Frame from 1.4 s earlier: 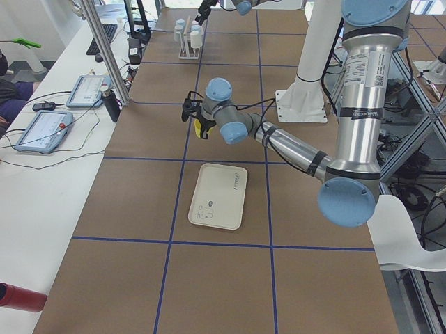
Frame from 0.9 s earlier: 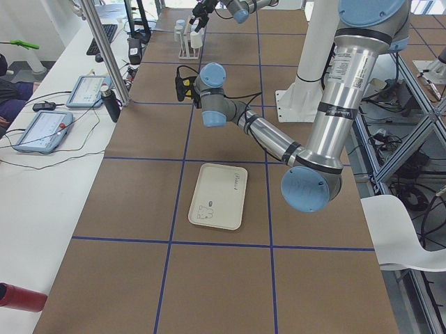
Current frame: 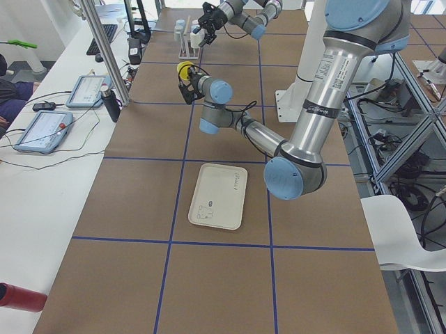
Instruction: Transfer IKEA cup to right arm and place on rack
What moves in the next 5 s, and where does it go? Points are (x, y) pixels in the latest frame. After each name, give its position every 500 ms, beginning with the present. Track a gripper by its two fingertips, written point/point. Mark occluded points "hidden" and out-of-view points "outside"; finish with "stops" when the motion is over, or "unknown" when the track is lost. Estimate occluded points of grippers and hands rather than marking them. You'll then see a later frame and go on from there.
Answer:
yellow cup: (186, 71) (188, 65) (190, 58) (192, 52) (195, 48) (199, 44) (201, 43) (203, 42) (201, 40) (196, 38) (191, 36)
robot's left gripper: (189, 78)/(189, 78) (191, 60)/(191, 60) (192, 56)/(192, 56) (196, 56)/(196, 56) (201, 53)/(201, 52) (204, 49)/(203, 49) (207, 47)/(207, 47) (208, 45)/(208, 45) (211, 48)/(206, 44) (213, 52)/(203, 43) (207, 53)/(198, 43)
robot's right gripper: (194, 35)/(200, 47) (195, 36)/(200, 48) (195, 35)/(200, 48) (195, 34)/(199, 48) (194, 34)/(199, 47) (194, 34)/(199, 48) (194, 34)/(199, 48) (194, 35)/(199, 48) (194, 38)/(197, 48) (191, 35)/(195, 45) (180, 32)/(184, 41)

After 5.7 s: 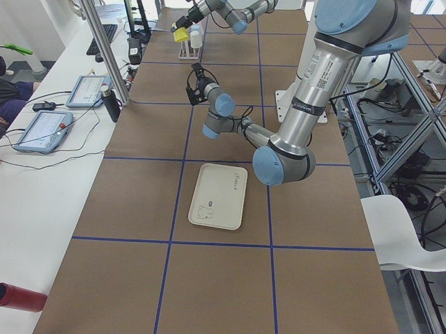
yellow cup: (180, 34) (176, 28) (172, 23) (171, 22) (172, 24) (173, 26) (176, 28) (178, 29) (180, 38) stops
robot's left gripper: (198, 81)/(193, 65) (192, 101)/(190, 83) (191, 114)/(192, 94) (191, 115)/(193, 96) (191, 116)/(193, 96) (191, 116)/(193, 97) (191, 116)/(193, 97) (192, 116)/(193, 96) (192, 116)/(193, 96) (189, 116)/(191, 97) (176, 134)/(182, 114)
robot's right gripper: (172, 33)/(176, 34) (168, 25)/(171, 21) (166, 24)/(169, 18) (164, 27)/(166, 21) (166, 28)/(168, 23) (167, 30)/(169, 24) (170, 32)/(172, 26) (175, 34)/(176, 29) (175, 35)/(177, 28) (175, 28)/(175, 21) (183, 9)/(182, 3)

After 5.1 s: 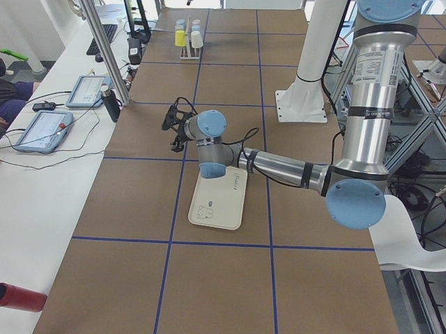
robot's left gripper: (173, 144)/(181, 125) (166, 183)/(181, 167) (170, 207)/(186, 190) (172, 217)/(187, 198) (179, 230)/(192, 210) (191, 235)/(203, 214) (198, 240)/(210, 218) (197, 242)/(209, 220) (197, 242)/(209, 220) (198, 242)/(210, 219) (204, 242)/(214, 218)
robot's right gripper: (188, 7)/(187, 1) (206, 5)/outside (219, 4)/outside (223, 6)/(221, 0) (223, 7)/(222, 1) (224, 7)/(222, 1) (225, 8)/(224, 3) (223, 9)/(222, 4) stops

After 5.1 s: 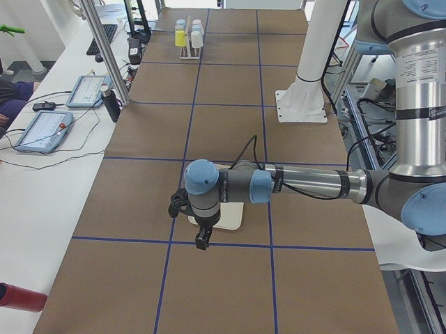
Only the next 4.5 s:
robot's left gripper: (206, 245)/(215, 221) (207, 253)/(214, 227) (206, 252)/(213, 227) (205, 250)/(212, 224) (206, 247)/(212, 222) (206, 244)/(212, 218) (206, 242)/(209, 215) (206, 242)/(209, 216) (206, 242)/(208, 216) (203, 241)/(204, 214)

